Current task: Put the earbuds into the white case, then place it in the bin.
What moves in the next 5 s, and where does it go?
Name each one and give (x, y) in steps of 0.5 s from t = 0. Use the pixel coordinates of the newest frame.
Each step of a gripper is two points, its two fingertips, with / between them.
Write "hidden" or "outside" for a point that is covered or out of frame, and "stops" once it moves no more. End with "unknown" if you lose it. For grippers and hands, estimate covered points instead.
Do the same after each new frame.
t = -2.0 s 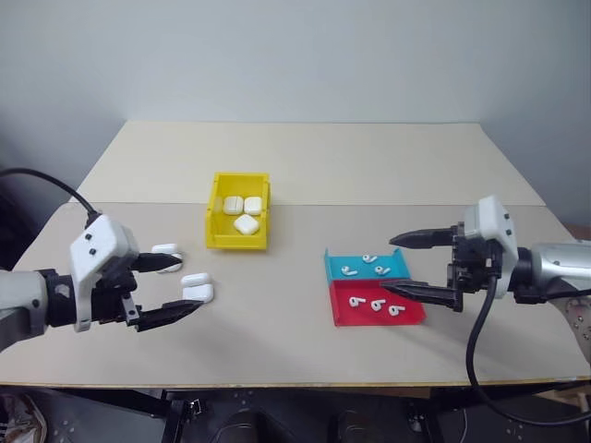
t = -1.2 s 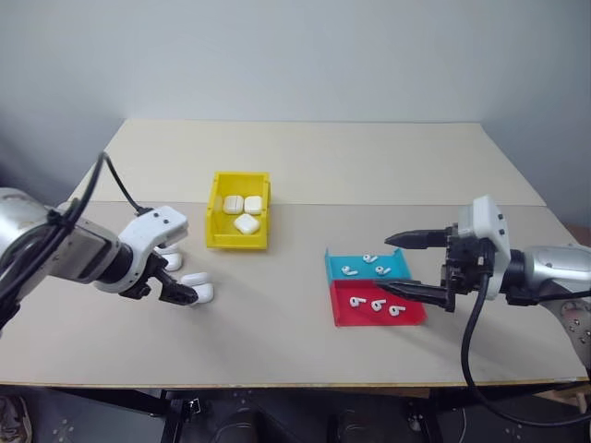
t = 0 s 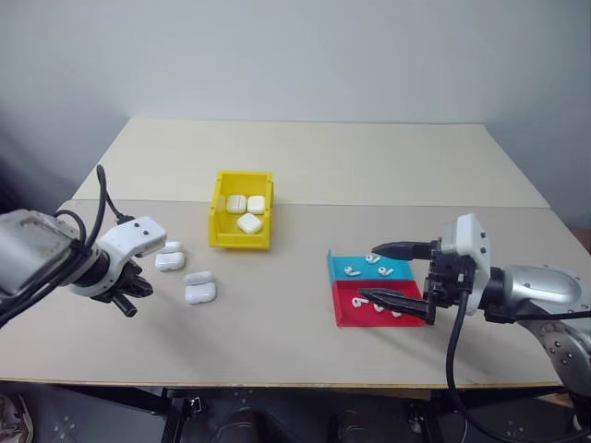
white earbud charging case: (201, 287) (201, 287) (206, 287) (212, 286) (218, 287) (219, 288) (220, 290) (220, 290) (220, 290) (219, 286) (221, 280)
left gripper: (142, 269)/(152, 292) (167, 275)/(180, 293) (180, 271)/(193, 288) (192, 266)/(204, 279) (203, 263)/(213, 275) (202, 262)/(205, 282) (201, 260)/(197, 288) (212, 267)/(204, 304) (218, 274)/(213, 310) (221, 273)/(218, 306) (220, 265)/(222, 296)
right gripper: (371, 250)/(357, 292) (373, 254)/(357, 295) (374, 256)/(358, 297) (374, 257)/(358, 298) (375, 258)/(358, 299) (374, 259)/(358, 301) (373, 260)/(357, 302) (370, 264)/(356, 308) stops

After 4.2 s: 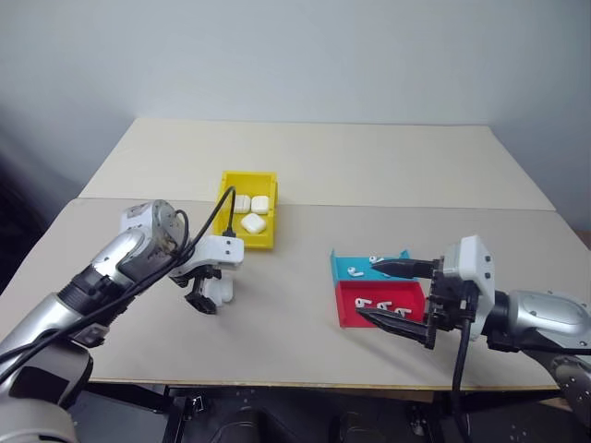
white earbud charging case: (218, 290) (220, 284) (221, 277) (265, 237) (301, 254) (292, 263) (290, 264) (288, 260) (288, 255) (292, 255) (299, 248)
white earbud: (362, 303) (362, 303) (362, 303) (360, 302) (356, 301) (356, 301) (356, 301) (357, 302) (354, 289) (344, 262) (332, 248)
left gripper: (222, 277)/(216, 312) (221, 270)/(220, 302) (220, 263)/(224, 293) (263, 226)/(277, 260) (302, 238)/(315, 284) (294, 246)/(306, 293) (291, 249)/(304, 294) (290, 244)/(303, 289) (289, 240)/(304, 285) (293, 240)/(308, 285) (300, 234)/(313, 278)
right gripper: (370, 267)/(356, 310) (372, 266)/(356, 310) (373, 265)/(357, 309) (373, 262)/(364, 300) (362, 276)/(359, 305) (356, 288)/(354, 311) (357, 292)/(355, 307) (357, 296)/(355, 307) (353, 285)/(351, 293) (344, 256)/(340, 267) (334, 238)/(327, 255)

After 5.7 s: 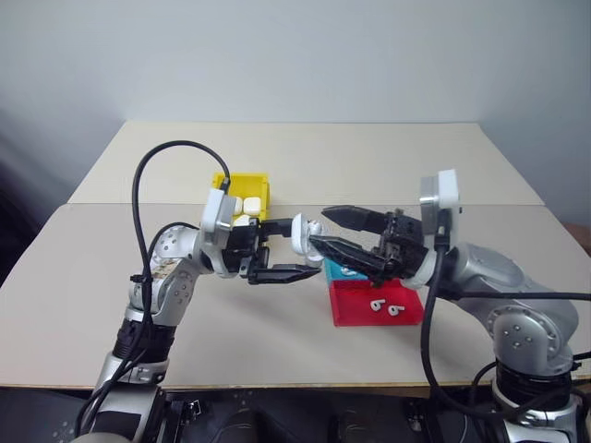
white earbud charging case: (307, 239) (296, 240) (282, 240) (277, 241) (276, 241) (277, 240) (285, 222) (291, 222) (296, 222) (314, 229) (313, 221)
white earbud: (315, 229) (304, 229) (288, 230) (282, 231) (281, 230) (283, 229) (291, 212) (296, 211) (302, 211) hidden hidden
white earbud: (348, 271) (344, 271) (344, 270) (344, 270) (344, 269) (341, 259) (351, 187) (330, 206) (310, 224) hidden hidden
left gripper: (308, 225)/(321, 269) (298, 225)/(311, 269) (284, 227)/(299, 268) (278, 229)/(294, 270) (277, 229)/(294, 269) (278, 228)/(295, 269) (286, 211)/(303, 250) (291, 211)/(308, 250) (296, 211)/(312, 249) (311, 216)/(327, 250) (309, 208)/(325, 241)
right gripper: (321, 212)/(308, 239) (349, 194)/(344, 235) (337, 236)/(342, 262) (333, 255)/(344, 272) (337, 262)/(342, 272) (337, 257)/(340, 264) (345, 186)/(343, 197) (341, 199)/(335, 218) (337, 212)/(328, 240) (307, 217)/(303, 231) (314, 213)/(313, 217)

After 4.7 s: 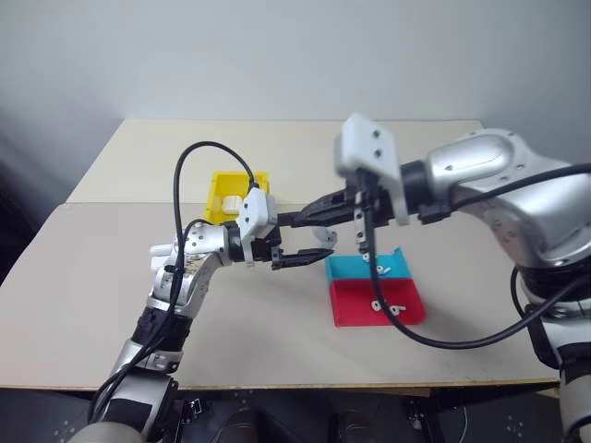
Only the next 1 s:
white earbud charging case: (322, 233) (307, 213) (245, 192)
left gripper: (318, 218)/(333, 251) (304, 202)/(319, 234) (234, 183)/(261, 193)
right gripper: (293, 219)/(291, 224) (329, 209)/(328, 212) (354, 203)/(355, 207)

